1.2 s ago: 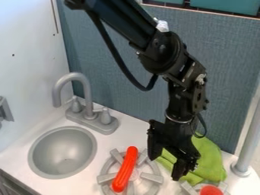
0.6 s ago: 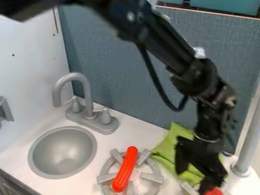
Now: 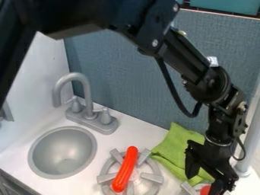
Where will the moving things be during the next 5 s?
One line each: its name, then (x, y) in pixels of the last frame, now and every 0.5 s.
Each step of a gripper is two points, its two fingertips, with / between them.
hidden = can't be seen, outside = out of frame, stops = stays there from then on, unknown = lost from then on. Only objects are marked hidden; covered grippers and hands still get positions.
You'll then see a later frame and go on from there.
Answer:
red round toy: (211, 193) (211, 193) (208, 193) (206, 193) hidden hidden hidden hidden hidden hidden hidden
black robot gripper: (189, 178)/(212, 193) (187, 186)/(209, 193) (189, 193)/(208, 193) (194, 193)/(207, 193) outside outside outside outside outside outside outside

